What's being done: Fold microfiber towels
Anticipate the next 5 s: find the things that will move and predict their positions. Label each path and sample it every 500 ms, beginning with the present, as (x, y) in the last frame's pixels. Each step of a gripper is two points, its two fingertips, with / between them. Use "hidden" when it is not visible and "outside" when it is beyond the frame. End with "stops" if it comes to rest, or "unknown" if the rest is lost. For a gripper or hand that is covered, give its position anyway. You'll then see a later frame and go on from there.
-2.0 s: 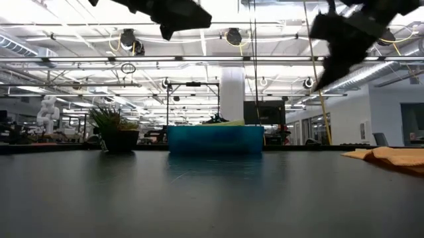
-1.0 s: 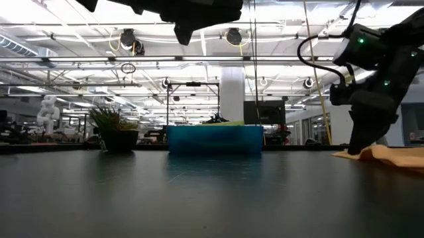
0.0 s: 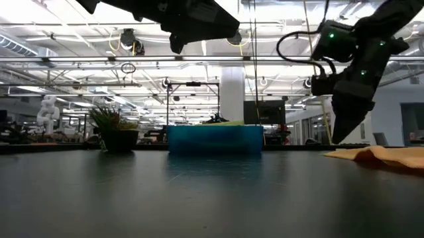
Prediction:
orange microfiber towel: (395, 157) (390, 156) (377, 152) (361, 145) (344, 131) (344, 128) (344, 123) (344, 119) (340, 119) (331, 126) (326, 136)
left gripper: (239, 23)/(235, 35) (240, 27)/(237, 39) (249, 53)/(241, 67) (260, 72)/(246, 88) (267, 47)/(256, 58) (264, 45)/(262, 50) (262, 38)/(260, 43) (259, 31)/(257, 36) (252, 35)/(250, 40) (242, 57)/(240, 60) (238, 69)/(236, 73)
right gripper: (333, 142)/(336, 144) (322, 152)/(326, 153) (299, 125)/(303, 127) (279, 89)/(282, 92) (276, 54)/(279, 58) (276, 49)/(279, 54) (278, 44)/(282, 50) (280, 40)/(285, 47) (306, 54)/(314, 61) (354, 87)/(371, 95) outside

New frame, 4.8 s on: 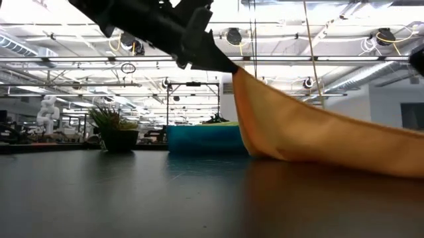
orange microfiber towel: (327, 133) (323, 141) (318, 127) (298, 76) (262, 56) (228, 91) (223, 126) (225, 138) (233, 143) (245, 144) (257, 144)
left gripper: (238, 67)/(237, 71) (237, 71)/(235, 75) (227, 54)/(224, 57) outside outside outside (141, 73)/(138, 75) (142, 92)/(139, 95) (133, 92)/(130, 96) (121, 107)/(117, 110) (109, 126)/(105, 130)
right gripper: outside outside outside outside outside outside (298, 76)/(301, 80) (307, 87)/(310, 91) (339, 96)/(342, 101) (366, 99)/(373, 105) (391, 101)/(402, 108)

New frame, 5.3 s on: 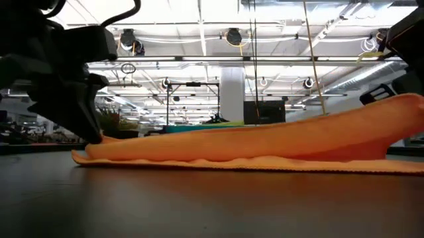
orange microfiber towel: (264, 145) (258, 157) (257, 157) (257, 157) (258, 157) (258, 157) (260, 157) (252, 156) (240, 155) stops
left gripper: (102, 138)/(98, 142) (114, 127)/(108, 130) (124, 121)/(120, 125) (120, 138)/(114, 142) (118, 139)/(112, 142) (141, 121)/(136, 125) (147, 130)/(142, 134) (138, 149)/(133, 152) (168, 137)/(163, 141) (225, 128)/(220, 133) (240, 152)/(236, 156)
right gripper: (405, 102)/(420, 110) (411, 116)/(423, 124) (371, 120)/(378, 126) (357, 142)/(369, 141) (366, 148)/(381, 147) (384, 146)/(398, 148) (386, 142)/(396, 145) (377, 139)/(385, 142) (373, 135)/(380, 139) (366, 129)/(372, 134) (367, 130)/(373, 135)

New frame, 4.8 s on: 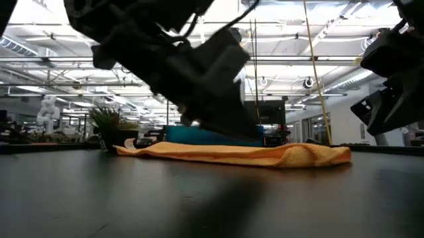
orange microfiber towel: (240, 155) (233, 156) (229, 157) (229, 158) (229, 159) (226, 158) (226, 158) (228, 159) (231, 161) stops
left gripper: (260, 135)/(255, 140) (225, 148)/(221, 152) (214, 134)/(208, 139) (219, 152)/(211, 159) (229, 147)/(222, 154) (232, 134)/(226, 143) (218, 150)/(208, 158) (220, 157)/(209, 166) (234, 157)/(225, 168) (251, 131)/(243, 143) (253, 129)/(243, 141)
right gripper: (367, 130)/(373, 135) (365, 127)/(372, 132) (349, 117)/(356, 124) (310, 114)/(317, 121) (278, 152)/(286, 154) (272, 150)/(282, 151) (275, 150)/(284, 151) (275, 150)/(284, 151) (271, 151)/(280, 153) (275, 150)/(284, 151) (273, 132)/(280, 136)

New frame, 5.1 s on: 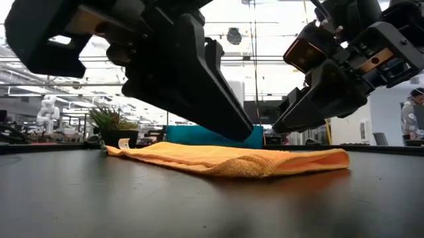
orange microfiber towel: (231, 161) (231, 161) (232, 161) (233, 162) (238, 156) (244, 145) (245, 140) (244, 137) (242, 133) (240, 128) (237, 123)
left gripper: (253, 128)/(243, 141) (249, 141)/(239, 163) (249, 153)/(240, 177) (256, 167)/(248, 178) (257, 153)/(250, 160) (255, 121)/(249, 129) (257, 108)/(250, 116) (253, 102)/(246, 109) (249, 93)/(243, 100) (252, 79)/(246, 86) (249, 70)/(244, 77)
right gripper: (272, 128)/(278, 132) (274, 130)/(280, 135) (286, 133)/(296, 136) (311, 139)/(331, 137) (322, 141)/(348, 147) (324, 141)/(355, 163) (325, 136)/(367, 166) (323, 135)/(364, 167) (321, 134)/(360, 169) (323, 130)/(353, 166) (324, 125)/(337, 160)

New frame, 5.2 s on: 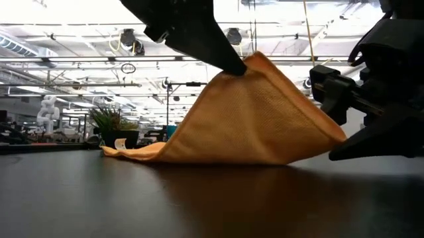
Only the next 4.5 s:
orange microfiber towel: (237, 122) (229, 122) (236, 101) (238, 92) (222, 86) (204, 122) (206, 143) (215, 146) (214, 147) (204, 150)
left gripper: (246, 68)/(241, 75) (238, 77)/(233, 83) (241, 45)/(237, 50) (206, 29)/(200, 37) outside (146, 88)/(140, 95) (163, 123)/(158, 127) (169, 137)/(164, 140) (170, 141)/(165, 144) (172, 136)/(167, 140)
right gripper: (325, 124)/(330, 157) (314, 121)/(314, 128) (311, 32)/(311, 40) (338, 22)/(339, 31) outside (262, 75)/(264, 81) (250, 106)/(254, 111) (242, 117)/(246, 121) (238, 119)/(243, 123) (246, 113)/(250, 117)

